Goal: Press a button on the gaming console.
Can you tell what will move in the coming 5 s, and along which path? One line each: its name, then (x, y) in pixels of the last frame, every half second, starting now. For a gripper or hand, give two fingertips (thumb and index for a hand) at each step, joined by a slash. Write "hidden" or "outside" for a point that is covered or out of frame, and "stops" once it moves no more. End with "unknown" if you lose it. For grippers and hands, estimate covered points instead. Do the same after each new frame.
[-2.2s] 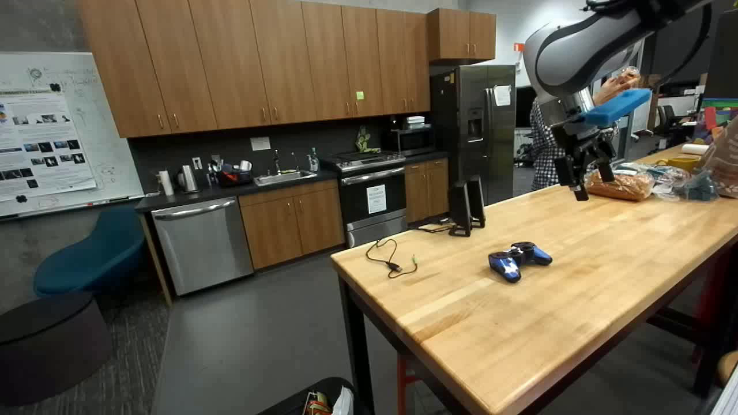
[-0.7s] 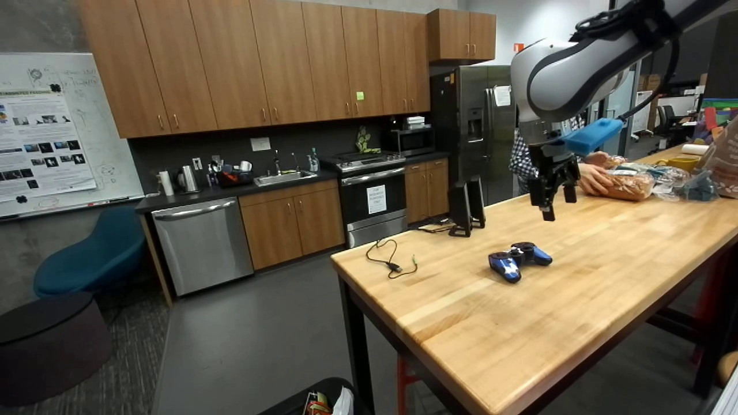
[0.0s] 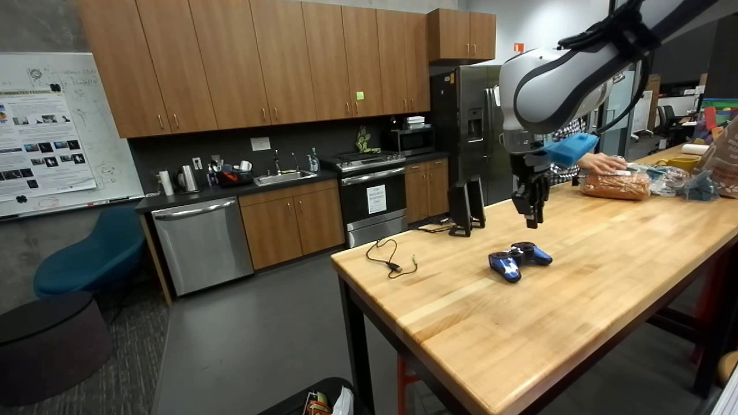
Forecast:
human hand on the left: (612, 166)/(616, 173) (623, 162)/(634, 166) (587, 131)/(592, 135) outside outside outside outside (482, 127)/(477, 130) (479, 127)/(475, 130) stops
gripper: (539, 223)/(533, 228) (531, 229)/(530, 229) (527, 232)/(526, 232) (527, 232)/(527, 233) (528, 231)/(525, 235) (528, 231)/(525, 235) (529, 231)/(525, 235) (525, 231)/(516, 242) (517, 236)/(513, 240) stops

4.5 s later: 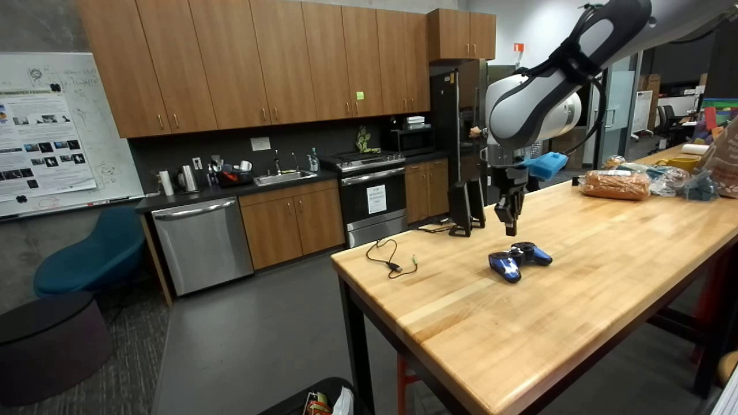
gripper: (512, 236)/(512, 236) (513, 239)/(512, 239) (515, 241)/(514, 241) (517, 242)/(517, 242) (518, 241)/(518, 241) (518, 240)/(516, 243) (519, 240)/(515, 243) (522, 248)/(516, 256) (518, 251)/(513, 256) (517, 243)/(509, 253) (511, 244)/(509, 246)

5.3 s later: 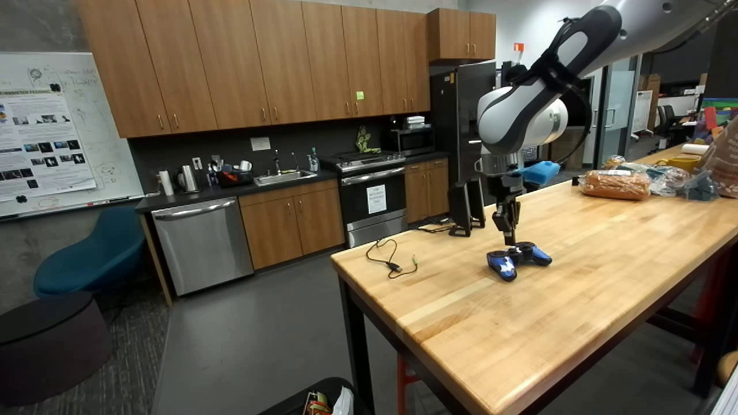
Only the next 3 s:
gripper: (511, 246)/(511, 246) (515, 249)/(515, 249) (514, 249)/(513, 249) (512, 243)/(512, 243) (511, 236)/(511, 236) (511, 227)/(511, 227) (511, 217)/(511, 218)

